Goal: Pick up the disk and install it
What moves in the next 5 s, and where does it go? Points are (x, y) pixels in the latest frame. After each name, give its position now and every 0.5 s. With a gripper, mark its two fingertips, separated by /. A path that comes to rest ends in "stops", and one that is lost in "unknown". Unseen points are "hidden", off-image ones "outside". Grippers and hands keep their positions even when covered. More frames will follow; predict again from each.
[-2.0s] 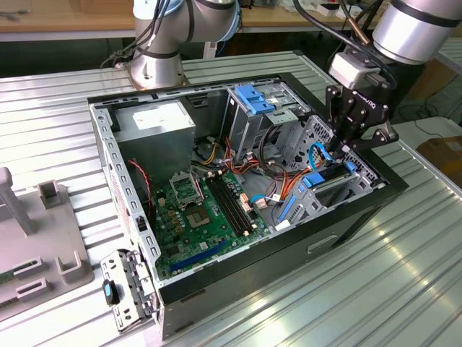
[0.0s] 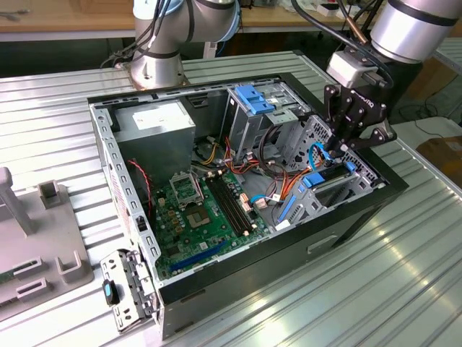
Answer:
gripper: (331, 149)/(337, 155) (337, 154)/(342, 160) (337, 155)/(342, 160) (337, 155)/(343, 161) (338, 157)/(343, 163) (337, 156)/(342, 162) (333, 154)/(339, 160) (333, 154)/(338, 160) (333, 154)/(339, 160) (333, 154)/(339, 161) (330, 151)/(341, 163)

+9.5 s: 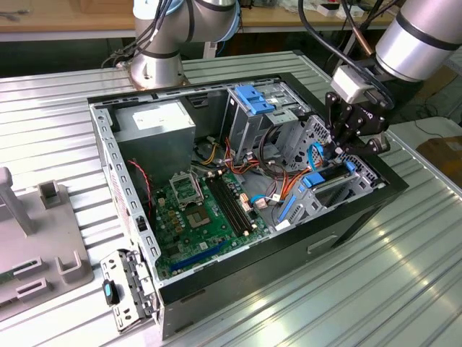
gripper: (330, 154)/(330, 154) (327, 150)/(327, 150) (329, 146)/(329, 146) (332, 147)/(333, 147) (337, 152)/(337, 153) (337, 151)/(340, 155) (333, 151)/(342, 163) stops

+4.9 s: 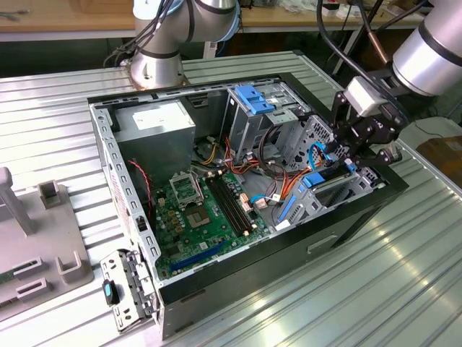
gripper: (330, 150)/(339, 163) (330, 148)/(337, 161) (329, 148)/(337, 161) (330, 149)/(336, 161) (332, 153)/(334, 156) (332, 154)/(334, 157) (331, 156)/(333, 159) (332, 158)/(334, 161) stops

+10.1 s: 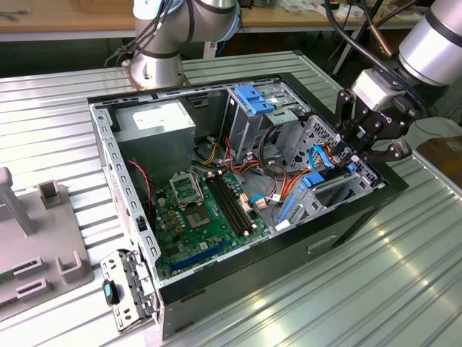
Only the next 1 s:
gripper: (336, 151)/(344, 161) (332, 146)/(339, 155) (320, 134)/(327, 142)

